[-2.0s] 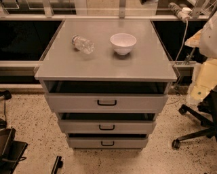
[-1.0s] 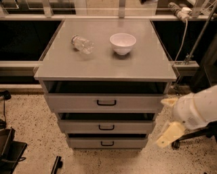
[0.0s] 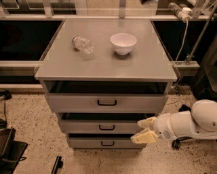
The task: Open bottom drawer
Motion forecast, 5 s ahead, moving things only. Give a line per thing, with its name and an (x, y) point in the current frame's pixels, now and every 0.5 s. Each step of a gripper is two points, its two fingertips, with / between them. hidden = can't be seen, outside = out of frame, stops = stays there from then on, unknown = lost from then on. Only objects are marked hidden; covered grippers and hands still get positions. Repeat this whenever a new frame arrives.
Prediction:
robot gripper with yellow fingers: (138, 123)/(131, 139) (135, 128)/(133, 133) (134, 135)/(134, 137) (135, 139)/(135, 141) (138, 139)/(137, 141) (141, 143)/(140, 144) (142, 145)/(142, 146) (142, 145)/(141, 147) (137, 147)/(136, 149) (136, 144)/(135, 146) (134, 141)/(133, 143)

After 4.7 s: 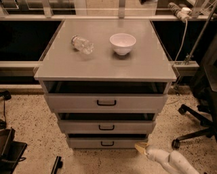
grey drawer with black handle: (107, 141) (107, 141) (107, 141) (107, 141) (107, 142) (107, 142) (107, 144) (107, 145) (107, 147) (107, 149) (107, 151)
robot gripper with yellow fingers: (136, 143)/(135, 145) (133, 140)/(133, 142) (131, 137)/(131, 138) (131, 134)/(130, 136) (131, 134)/(130, 136) (130, 135)/(129, 136) (128, 137)/(127, 139) (127, 140)/(126, 142) (126, 145)/(125, 147) (127, 149)/(126, 151) (127, 153)/(127, 155)

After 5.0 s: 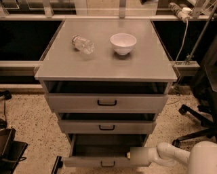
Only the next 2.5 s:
robot gripper with yellow fingers: (127, 153)/(127, 155) (129, 155)/(129, 157) (133, 156)/(132, 158) (141, 146)/(140, 148) (141, 144)/(140, 146) (140, 143)/(138, 146)

